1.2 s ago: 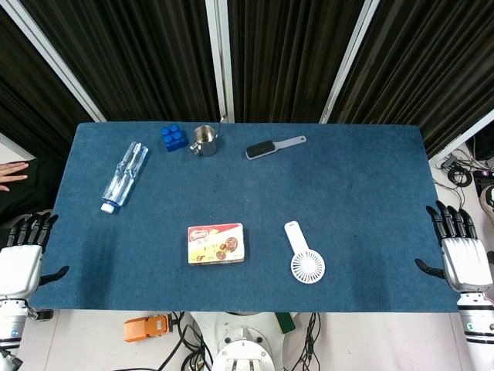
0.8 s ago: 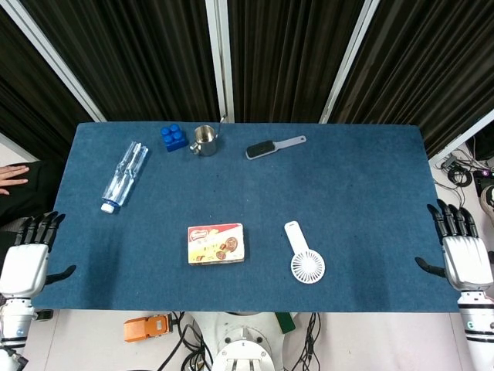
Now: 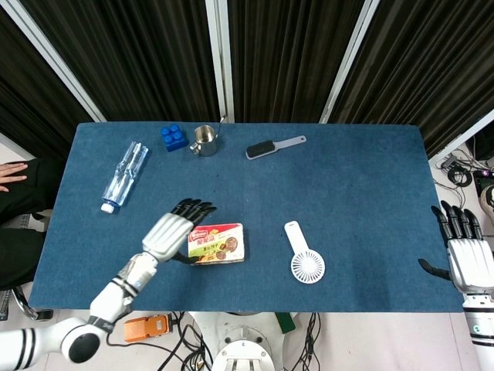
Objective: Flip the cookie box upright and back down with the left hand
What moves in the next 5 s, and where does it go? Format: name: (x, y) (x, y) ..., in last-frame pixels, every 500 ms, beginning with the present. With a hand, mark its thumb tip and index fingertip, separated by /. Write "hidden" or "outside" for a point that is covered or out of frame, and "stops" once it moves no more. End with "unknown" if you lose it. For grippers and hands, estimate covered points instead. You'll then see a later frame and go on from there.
cookie box: (216, 244) (216, 244) (217, 244) (218, 243) (238, 231) (248, 209) (235, 208) (217, 206) (203, 201) stops
left robot hand: (201, 257)/(215, 208) (224, 268)/(242, 220) (229, 262)/(240, 218) (235, 260)/(242, 221) (255, 249)/(259, 207) (260, 226)/(259, 182) (246, 222)/(245, 181) (227, 220)/(225, 174) (208, 217)/(200, 168) (197, 222)/(197, 170) (204, 220)/(208, 167)

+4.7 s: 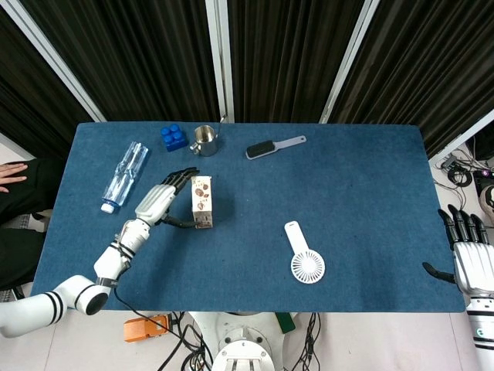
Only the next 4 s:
cookie box: (201, 202) (201, 202) (201, 202) (205, 202) (223, 200) (234, 207) (233, 212) stops
left robot hand: (201, 223)/(199, 172) (207, 217)/(214, 164) (209, 218)/(218, 169) (211, 217)/(216, 185) (226, 214)/(231, 180) (232, 222)/(238, 187) (224, 226)/(231, 184) (207, 223)/(212, 175) (139, 225)/(134, 173)

